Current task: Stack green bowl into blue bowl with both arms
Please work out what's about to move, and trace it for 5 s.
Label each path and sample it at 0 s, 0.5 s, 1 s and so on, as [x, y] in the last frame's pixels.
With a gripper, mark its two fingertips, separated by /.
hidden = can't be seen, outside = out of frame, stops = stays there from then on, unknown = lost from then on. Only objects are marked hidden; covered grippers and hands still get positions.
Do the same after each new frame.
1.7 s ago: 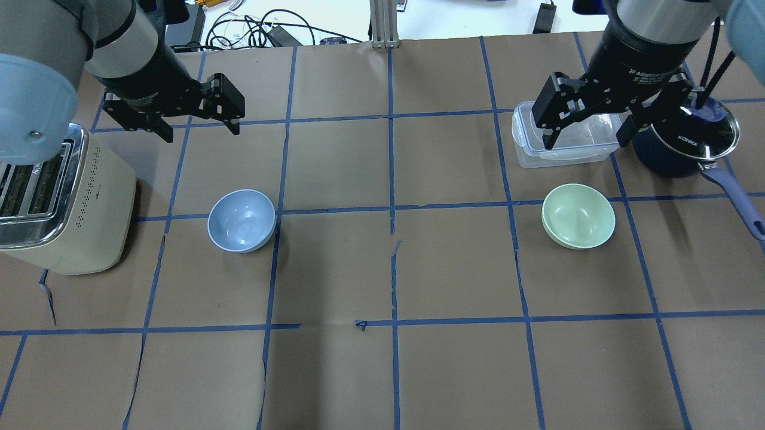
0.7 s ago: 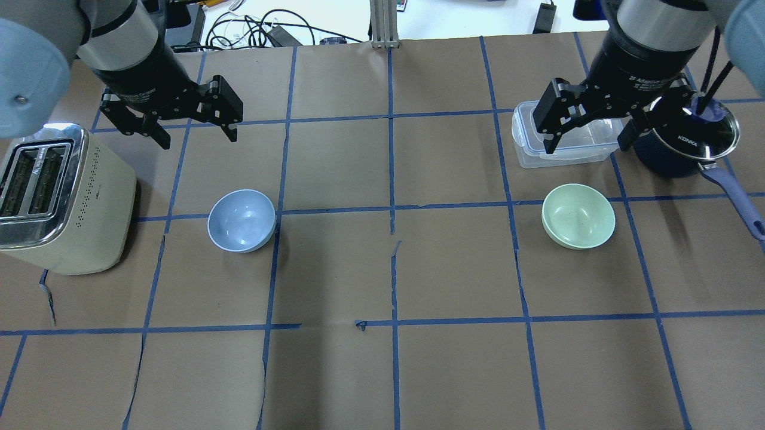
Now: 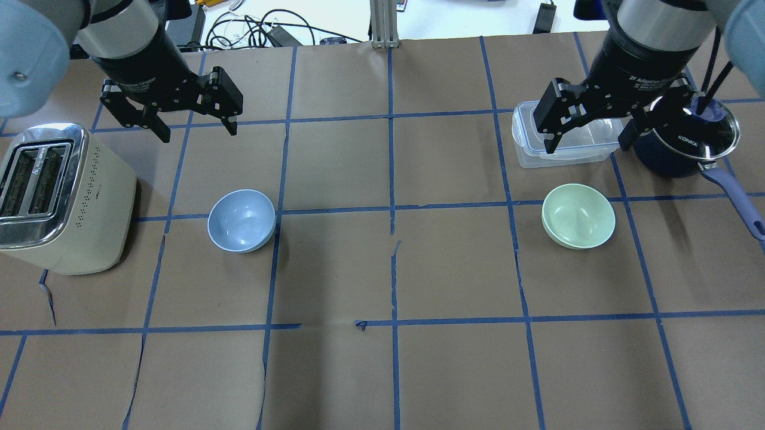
blue bowl: [241, 221] [241, 221] [241, 221] [241, 221] [241, 221] [241, 221] [241, 221] [243, 221] [292, 200] [348, 195] [390, 205]
robot's left gripper: [168, 139]/[230, 133] [171, 139]/[232, 133] [172, 139]/[233, 133] [169, 139]/[229, 136] [138, 154]/[193, 150] [151, 185]/[197, 180] [191, 218]/[230, 211] [216, 227]/[238, 222] [255, 213]/[257, 212] [322, 202]/[324, 201] [364, 221]/[366, 220]
robot's right gripper: [551, 147]/[619, 145] [551, 147]/[618, 145] [550, 148]/[618, 146] [550, 148]/[617, 146] [549, 147]/[616, 146] [549, 148]/[616, 146] [550, 148]/[617, 146] [549, 148]/[617, 146] [546, 149]/[610, 147] [539, 164]/[597, 163] [537, 190]/[587, 185]

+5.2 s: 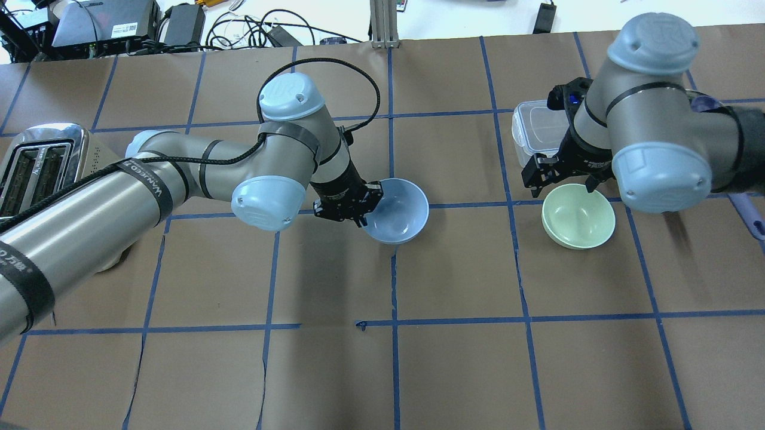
green bowl: [578, 216] [578, 216] [578, 216] [566, 211] [534, 196] [502, 182] [468, 174] [421, 172] [406, 179] [403, 187] [400, 195]
robot's left gripper: [369, 220]/[371, 219] [372, 205]/[375, 204] [359, 200]/[372, 196] [288, 163]/[326, 157] [211, 129]/[264, 131] [163, 127]/[224, 120] [168, 128]/[229, 117] [179, 127]/[239, 117] stops
robot's right gripper: [534, 200]/[581, 194] [534, 209]/[577, 200] [531, 220]/[571, 211] [546, 219]/[556, 216] [544, 196]/[546, 195] [490, 176]/[493, 175] [421, 169]/[424, 169] [382, 166]/[384, 167] [377, 174]/[379, 175] [375, 182]/[377, 182] [372, 180]/[377, 181]

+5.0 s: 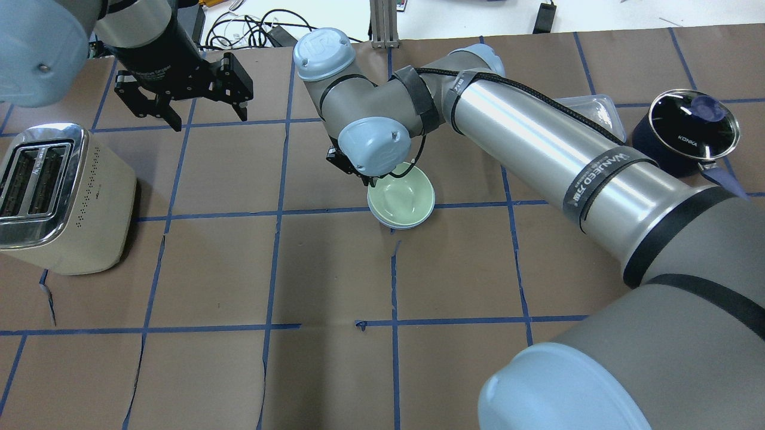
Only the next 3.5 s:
robot's right gripper: [372, 180]/[377, 181] [369, 175]/[383, 178] [382, 138]/[427, 144] [445, 112]/[498, 114] [524, 136]/[584, 132] [544, 154]/[608, 151] stops

